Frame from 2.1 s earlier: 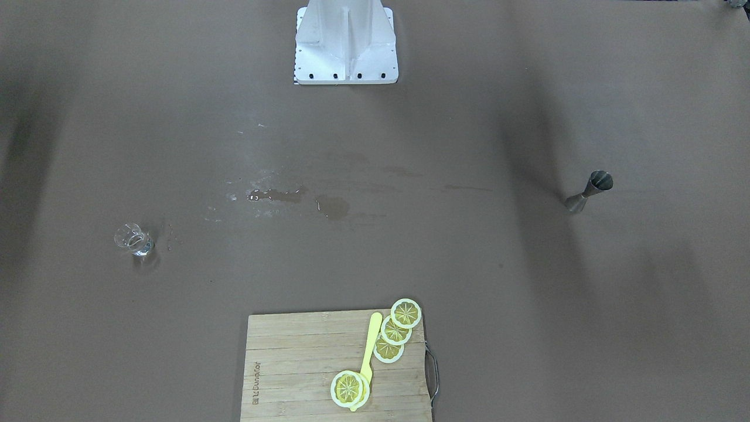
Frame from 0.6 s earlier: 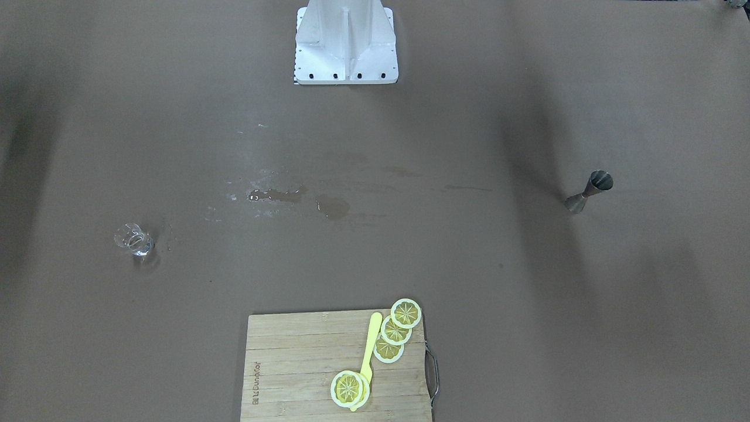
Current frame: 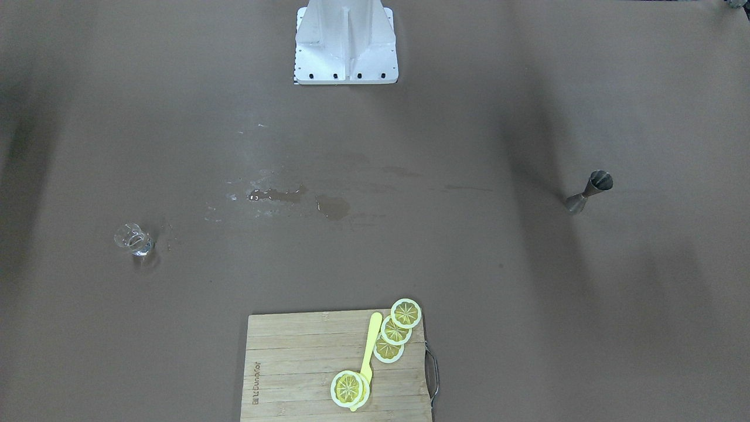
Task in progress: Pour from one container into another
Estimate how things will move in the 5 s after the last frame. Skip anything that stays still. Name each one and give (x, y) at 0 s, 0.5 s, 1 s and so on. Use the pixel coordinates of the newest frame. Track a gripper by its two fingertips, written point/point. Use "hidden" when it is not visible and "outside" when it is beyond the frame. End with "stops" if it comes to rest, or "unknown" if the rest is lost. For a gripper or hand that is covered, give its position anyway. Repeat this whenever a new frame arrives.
robot's right gripper: outside outside outside outside outside outside outside outside outside (2, 210)/outside (16, 211)/outside

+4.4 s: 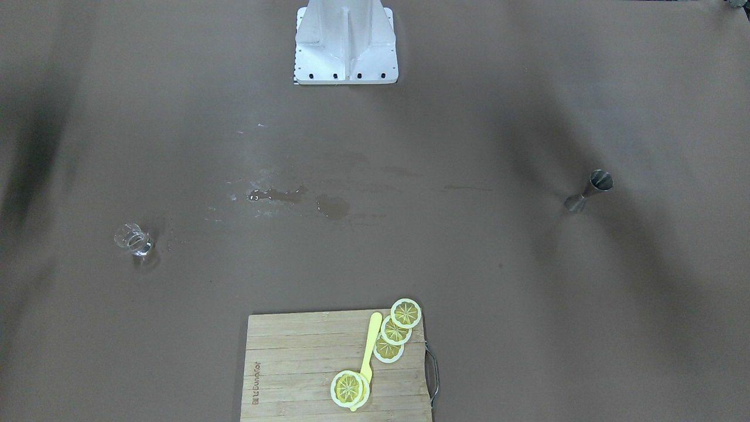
robot's left gripper: outside outside outside outside (720, 172)/(677, 174) (697, 145)/(655, 150) (682, 134)/(638, 138) (654, 131)/(611, 133) (634, 127)/(591, 127) stops
robot's right gripper: outside (13, 210)/outside (34, 212)/(5, 253) (65, 216)/(41, 259) (87, 209)/(69, 252) (97, 218)/(82, 260) (104, 232)/(89, 275) (117, 222)/(106, 264) (127, 217)/(119, 259) (135, 216)/(128, 256) (142, 214)/(138, 252)

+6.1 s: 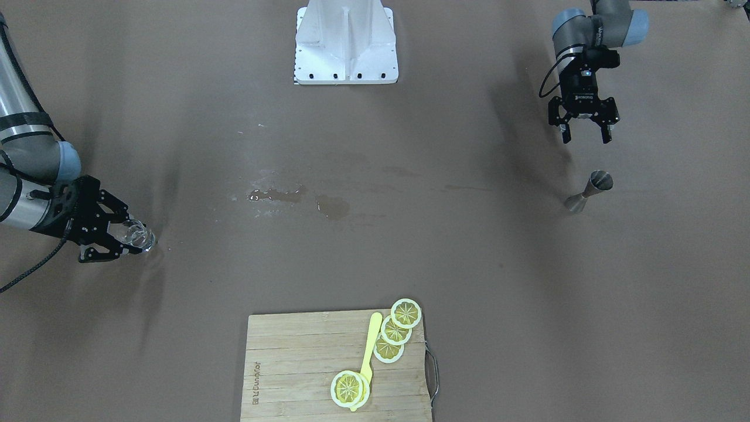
clear glass measuring cup: (139, 239) (121, 249) (105, 252) (94, 252) (103, 241) (112, 231) (121, 221) (136, 205) (150, 190) (164, 175) (203, 157)
steel jigger: (589, 191) (589, 191) (589, 191) (587, 191) (574, 188) (561, 185) (546, 182) (496, 174) (446, 166) (396, 158) (365, 161)
robot's left gripper: (606, 143)/(568, 143) (596, 165)/(559, 169) (600, 182)/(565, 191) (604, 190)/(577, 198) (603, 194)/(583, 200) (584, 197)/(576, 199) (549, 191)/(541, 193) (482, 181)/(472, 183) (436, 176)/(426, 178) (402, 168)/(391, 169) (372, 172)/(362, 173)
robot's right gripper: (149, 225)/(146, 246) (136, 239)/(132, 260) (124, 247)/(116, 270) (113, 238)/(104, 263) (121, 233)/(111, 259) (130, 227)/(121, 254) (144, 205)/(132, 232) (162, 173)/(150, 200) (161, 161)/(151, 188) (181, 160)/(174, 186) (213, 145)/(209, 170)

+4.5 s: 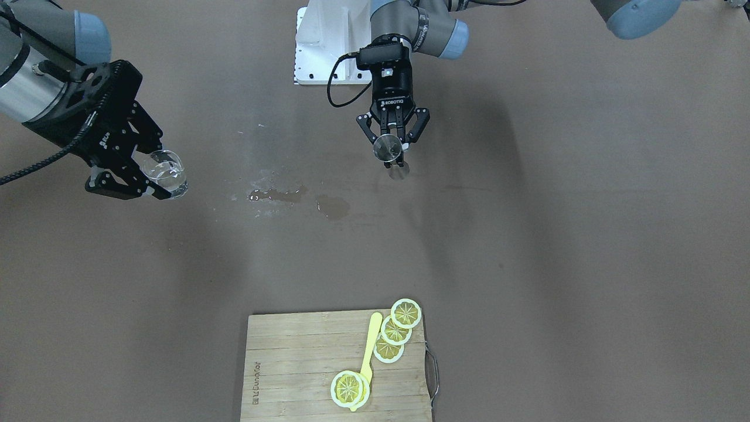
clear glass measuring cup: (165, 173) (207, 155) (235, 146) (249, 147) (255, 151) (261, 160) (272, 175) (275, 179) (277, 182) (277, 188) (279, 195)
steel jigger: (393, 157) (363, 161) (347, 176) (337, 191) (328, 193) (324, 194) (324, 196) (326, 198) (329, 198) (333, 199) (337, 201)
robot's left gripper: (400, 168)/(389, 169) (370, 173)/(359, 173) (351, 178)/(340, 178) (346, 205)/(335, 204) (337, 205)/(326, 204) (331, 208)/(320, 206) (330, 209)/(320, 207) (333, 211)/(323, 208) (336, 211)/(325, 209) (338, 212)/(328, 210) (343, 213)/(333, 211)
robot's right gripper: (183, 159)/(177, 185) (216, 143)/(213, 168) (250, 131)/(250, 155) (260, 132)/(260, 157) (268, 132)/(267, 157) (266, 144)/(263, 170) (278, 158)/(274, 185) (278, 164)/(276, 190) (284, 162)/(283, 188) (287, 169)/(289, 196) (281, 175)/(284, 203)

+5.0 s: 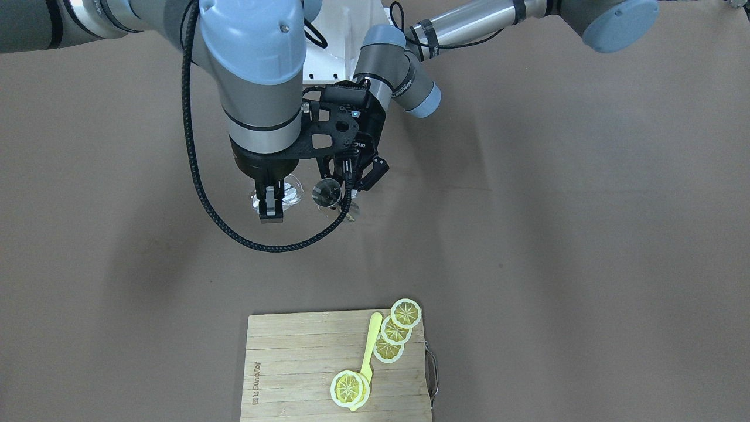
clear glass measuring cup: (278, 195) (294, 205) (301, 202) (303, 199) (304, 196) (304, 193) (307, 194) (311, 196) (274, 185) (232, 173) (189, 163)
steel jigger: (336, 200) (339, 203) (341, 204) (341, 205) (341, 207) (341, 209) (341, 211) (342, 213) (358, 221) (376, 229) (396, 237)
robot's left gripper: (343, 213)/(333, 211) (345, 214)/(335, 212) (345, 217)/(335, 214) (345, 218)/(335, 216) (345, 222)/(335, 219) (347, 225)/(337, 222) (348, 225)/(337, 223) (348, 226)/(337, 223) (352, 228)/(341, 225) (370, 238)/(359, 235) (402, 253)/(391, 249)
robot's right gripper: (280, 174)/(283, 202) (295, 180)/(299, 208) (303, 174)/(308, 202) (300, 168)/(305, 196) (303, 165)/(309, 193) (299, 164)/(306, 192) (305, 165)/(312, 193) (312, 167)/(319, 195) (283, 164)/(289, 193) (234, 148)/(238, 175) (199, 147)/(200, 173)

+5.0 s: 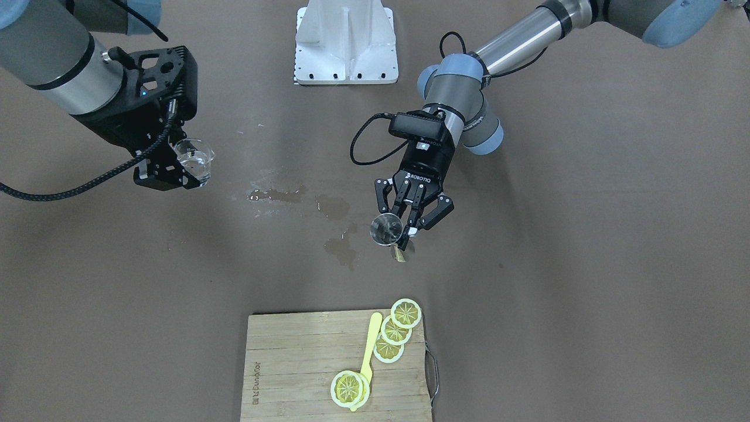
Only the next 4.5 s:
clear glass measuring cup: (193, 162) (133, 182) (103, 211) (96, 245) (89, 269) (87, 271) (85, 273) (89, 275) (94, 276) (98, 278)
steel jigger: (393, 237) (436, 244) (494, 246) (561, 245) (610, 239) (619, 223) (628, 208) (621, 204) (614, 200) (608, 196)
robot's left gripper: (400, 252)/(389, 248) (440, 263)/(429, 258) (488, 269)/(476, 265) (560, 263)/(548, 258) (622, 251)/(611, 248) (634, 236)/(624, 235) (628, 217)/(618, 218) (622, 208)/(613, 209) (614, 207)/(605, 209) (621, 204)/(595, 207)
robot's right gripper: (201, 147)/(203, 173) (151, 160)/(150, 186) (103, 204)/(100, 229) (99, 244)/(97, 269) (107, 259)/(106, 283) (102, 262)/(100, 286) (100, 262)/(99, 285) (104, 260)/(103, 283) (109, 258)/(108, 281) (106, 248)/(104, 289)

